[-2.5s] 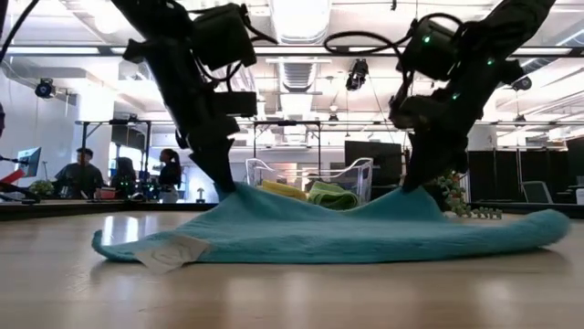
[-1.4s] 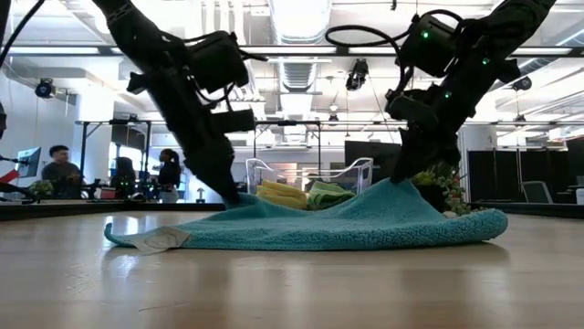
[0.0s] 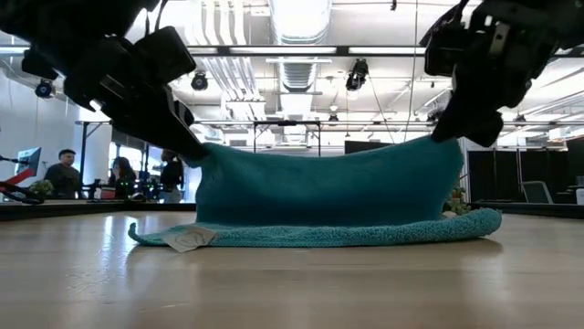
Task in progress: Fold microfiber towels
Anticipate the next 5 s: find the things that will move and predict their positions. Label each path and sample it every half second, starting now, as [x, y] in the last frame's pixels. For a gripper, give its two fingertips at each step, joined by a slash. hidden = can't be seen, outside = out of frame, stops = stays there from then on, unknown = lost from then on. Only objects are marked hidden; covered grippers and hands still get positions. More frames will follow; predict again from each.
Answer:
teal microfiber towel: [321, 201] [324, 196] [328, 200] [332, 206] [334, 224] [335, 228] [335, 228] [336, 228] [336, 228] [330, 229] [317, 231]
robot's left gripper: [205, 158]/[205, 158] [185, 159]/[185, 159] [172, 198]/[172, 198] [164, 196]/[164, 196] [153, 200]/[151, 199] [151, 174]/[135, 156] [227, 172]/[223, 162] [221, 218]/[219, 214] [238, 196]/[238, 194] [245, 200]/[244, 200] [198, 235]/[197, 235]
robot's right gripper: [434, 142]/[434, 142] [458, 136]/[457, 136] [467, 142]/[467, 143] [485, 147]/[485, 147] [506, 177]/[505, 179] [516, 131]/[504, 156] [500, 203]/[489, 215] [502, 205]/[493, 213] [474, 145]/[471, 159] [500, 228]/[506, 237] [476, 241]/[481, 245]

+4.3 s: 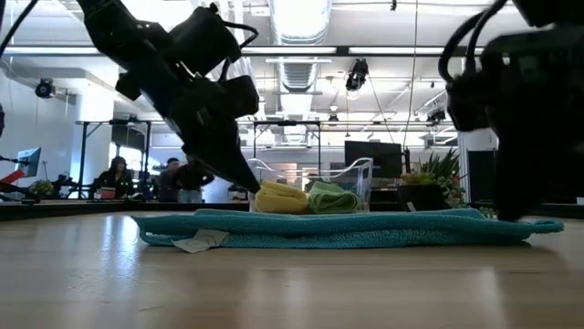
teal microfiber towel: [336, 228] [322, 230] [297, 234] [285, 238] [285, 239] [279, 237] [271, 234] [265, 232] stops
robot's left gripper: [255, 191]/[255, 191] [215, 231]/[214, 231] [162, 241]/[162, 241] [181, 183]/[181, 182] [336, 176]/[336, 176] [350, 221]/[350, 221] [297, 222]/[297, 222] [253, 214]/[253, 214] [220, 129]/[220, 129] [110, 164]/[110, 164] [126, 147]/[126, 147]
robot's right gripper: [495, 209]/[501, 220] [499, 242]/[504, 248] [439, 233]/[444, 235] [405, 206]/[408, 209] [467, 130]/[466, 141] [537, 103]/[536, 121] [520, 105]/[518, 121] [487, 106]/[484, 119] [421, 67]/[412, 83] [381, 196]/[350, 179] [395, 252]/[366, 233]

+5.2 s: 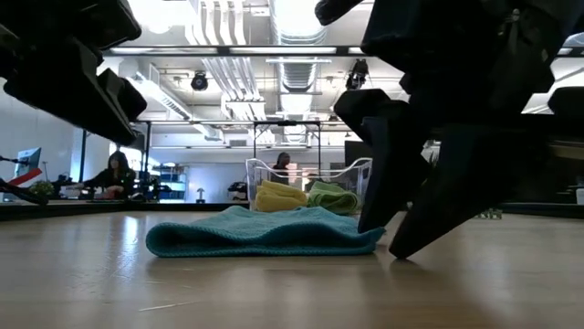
teal microfiber towel: [265, 232] [265, 232] [264, 232] [260, 233] [257, 233] [256, 233] [257, 233] [262, 196] [260, 189] [259, 193] [263, 199]
robot's left gripper: [131, 141]/[131, 141] [99, 166]/[99, 166] [115, 197]/[77, 188] [171, 191]/[128, 199] [186, 232]/[132, 261] [184, 242]/[136, 270] [148, 264]/[146, 265] [155, 192]/[155, 192] [133, 100]/[133, 100] [176, 148]/[176, 148] [198, 157]/[198, 157]
robot's right gripper: [389, 251]/[364, 235] [370, 247]/[348, 235] [371, 263]/[363, 258] [365, 261]/[365, 261] [354, 253]/[354, 253] [355, 254]/[355, 253] [355, 251]/[355, 251] [362, 165]/[361, 165] [365, 98]/[365, 98] [335, 140]/[335, 140] [325, 160]/[325, 160]

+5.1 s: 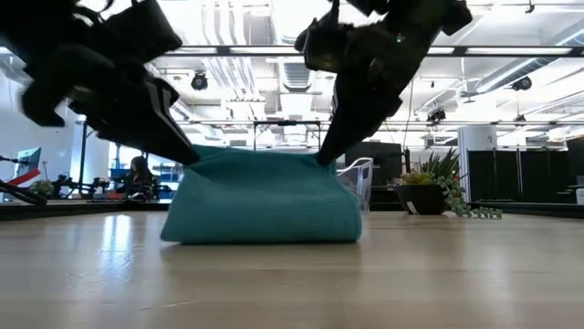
teal microfiber towel: [264, 200] [270, 183] [276, 160] [274, 126] [276, 189] [265, 210] [270, 216] [274, 222] [277, 226] stops
robot's left gripper: [198, 161]/[198, 161] [223, 158]/[223, 158] [204, 97]/[204, 97] outside [173, 126]/[173, 126] [190, 162]/[190, 162] [195, 222]/[195, 222] [203, 196]/[203, 196] [236, 201]/[234, 198] [225, 207]/[215, 194] [206, 208]/[186, 188]
robot's right gripper: [321, 162]/[321, 162] [322, 172]/[322, 172] [333, 98]/[333, 98] [383, 12]/[383, 12] [354, 102]/[354, 102] [336, 166]/[336, 166] [349, 204]/[349, 204] [338, 200]/[340, 201] [322, 176]/[328, 182] [338, 175]/[341, 181] [354, 155]/[337, 164]

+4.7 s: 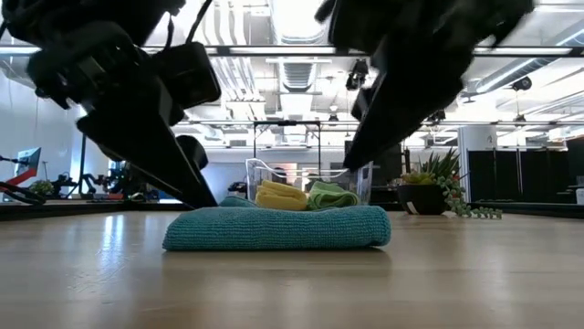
teal microfiber towel: [277, 227] [277, 227] [278, 228] [278, 225] [277, 216] [279, 209] [277, 205] [269, 200] [266, 197] [264, 195] [262, 193]
robot's left gripper: [210, 210]/[192, 191] [209, 206]/[189, 185] [220, 196]/[204, 174] [231, 235]/[231, 227] [213, 242]/[211, 239] [236, 175]/[234, 166] [277, 198]/[277, 198] [268, 205]/[268, 205] [234, 205]/[234, 205] [207, 221]/[207, 221] [214, 194]/[214, 194]
robot's right gripper: [353, 158]/[347, 167] [345, 196]/[328, 196] [341, 245]/[329, 236] [340, 248]/[333, 241] [342, 233]/[342, 232] [335, 179]/[334, 179] [328, 175]/[328, 175] [308, 158]/[308, 158] [304, 151]/[304, 152] [308, 154]/[308, 155] [301, 151]/[301, 152]

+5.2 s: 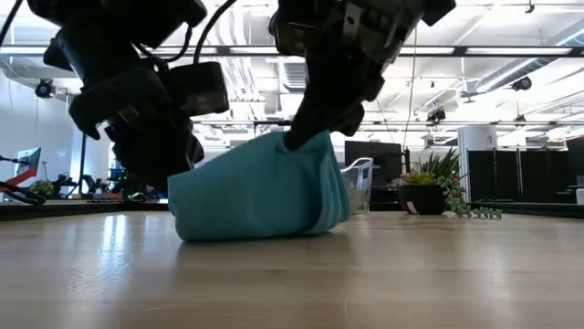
teal microfiber towel: [262, 192] [263, 194] [267, 196] [269, 200] [272, 212] [274, 223] [271, 230] [265, 229] stops
robot's left gripper: [204, 218]/[204, 218] [199, 218]/[199, 218] [204, 216]/[204, 216] [217, 186]/[217, 186] [243, 163]/[243, 163] [240, 164]/[240, 164] [228, 212]/[228, 212] [216, 236]/[216, 236] [225, 235]/[225, 235] [224, 235]/[224, 235] [219, 239]/[219, 239]
robot's right gripper: [291, 147]/[291, 147] [291, 157]/[291, 157] [291, 157]/[291, 158] [298, 154]/[298, 154] [310, 171]/[310, 173] [378, 129]/[361, 163] [378, 185]/[363, 179] [391, 201]/[363, 187] [390, 238]/[356, 210] [364, 293]/[336, 256] [369, 295]/[353, 274]

